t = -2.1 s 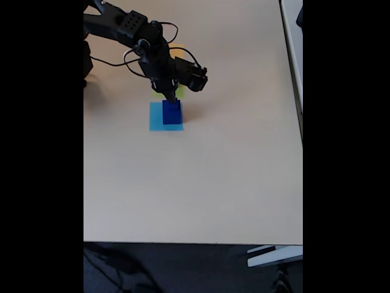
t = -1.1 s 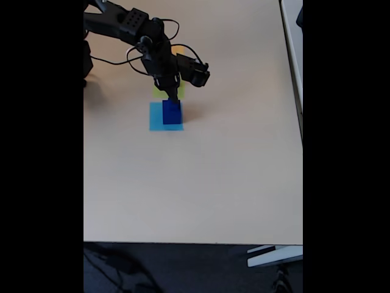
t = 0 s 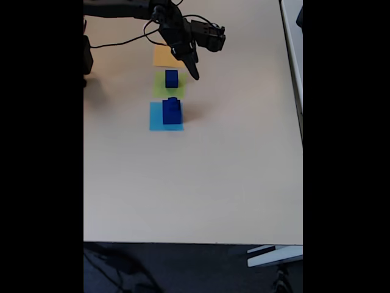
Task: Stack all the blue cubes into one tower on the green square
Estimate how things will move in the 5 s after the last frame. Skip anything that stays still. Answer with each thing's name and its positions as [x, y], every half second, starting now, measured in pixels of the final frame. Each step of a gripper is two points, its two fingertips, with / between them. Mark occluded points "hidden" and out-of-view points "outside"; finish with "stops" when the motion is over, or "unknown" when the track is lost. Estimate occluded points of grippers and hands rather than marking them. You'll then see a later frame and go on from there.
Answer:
medium blue cube: [172, 79] [172, 79] [172, 79] [172, 79] [172, 79] [171, 80] [172, 76] [180, 53] [176, 46] [174, 46] [173, 47]
gripper: [199, 65]/[199, 79] [192, 69]/[191, 84] [188, 71]/[187, 87] [180, 72]/[179, 88] [175, 75]/[175, 88] [174, 78]/[174, 86] [175, 75]/[175, 83] [183, 51]/[183, 60] [179, 45]/[179, 53] [178, 45]/[178, 52] [174, 49]/[174, 57]

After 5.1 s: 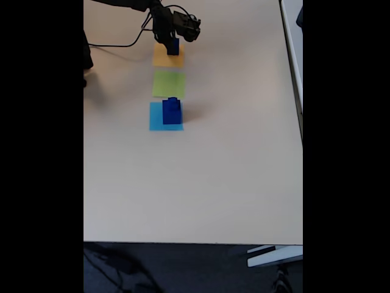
gripper: [174, 49]/[173, 57] [174, 49]/[173, 57] [172, 50]/[170, 63] [180, 41]/[180, 58] [201, 31]/[203, 50] [193, 63]/[194, 79] [185, 80]/[185, 94] [179, 88]/[178, 101] [178, 91]/[177, 103] [176, 95]/[175, 106] [176, 97]/[176, 106]

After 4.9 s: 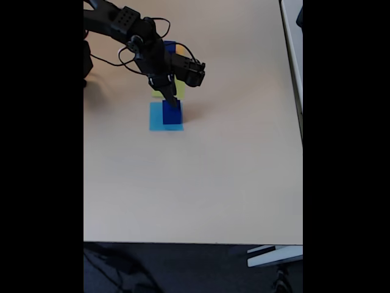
gripper: [176, 97]/[175, 107] [176, 97]/[175, 106] [175, 98]/[174, 105] [175, 98]/[175, 104] [176, 96]/[176, 103] [176, 94]/[176, 102] [179, 86]/[179, 96] [180, 86]/[179, 96] [179, 90]/[178, 99] [179, 92]/[178, 100] [178, 93]/[177, 101]

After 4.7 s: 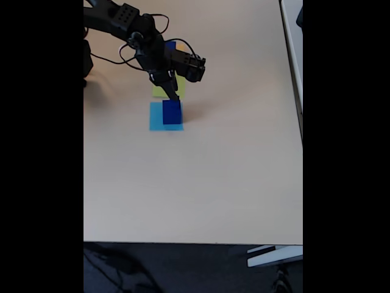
tiny blue cube: [175, 98] [175, 98] [175, 96] [174, 94] [176, 83] [175, 77] [172, 78] [173, 78] [172, 78] [172, 80] [172, 82]
gripper: [178, 92]/[177, 100] [177, 93]/[177, 100] [176, 94]/[176, 98] [175, 94]/[175, 96] [175, 83]/[175, 84] [177, 79]/[176, 80] [172, 81]/[172, 82] [174, 78]/[174, 80] [173, 79]/[173, 80] [172, 81]/[172, 82] [173, 81]/[172, 86]

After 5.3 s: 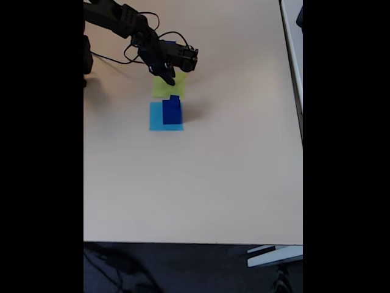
small blue cube: [174, 102] [174, 102] [174, 102] [174, 102] [174, 102] [174, 101] [174, 100] [174, 99] [174, 92] [175, 79] [176, 62]
gripper: [176, 79]/[175, 84] [189, 71]/[189, 73] [192, 69]/[192, 75] [187, 80]/[186, 92] [181, 90]/[179, 102] [179, 92]/[177, 104] [177, 95]/[175, 107] [176, 97]/[175, 102] [175, 94]/[174, 99] [177, 76]/[177, 81] [178, 55]/[177, 60]

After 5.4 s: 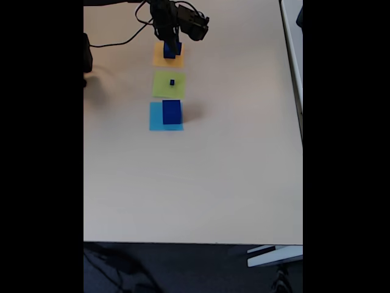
small blue cube: [177, 49] [176, 44] [176, 43] [176, 42] [176, 40] [175, 40] [172, 43] stops
gripper: [179, 48]/[178, 53] [179, 42]/[178, 47] [179, 42]/[178, 47] [178, 41]/[178, 46] [180, 40]/[179, 45] [178, 40]/[177, 44] [175, 43]/[173, 47] [174, 42]/[173, 47] [174, 43]/[172, 47] [174, 41]/[173, 46] [174, 42]/[172, 49]

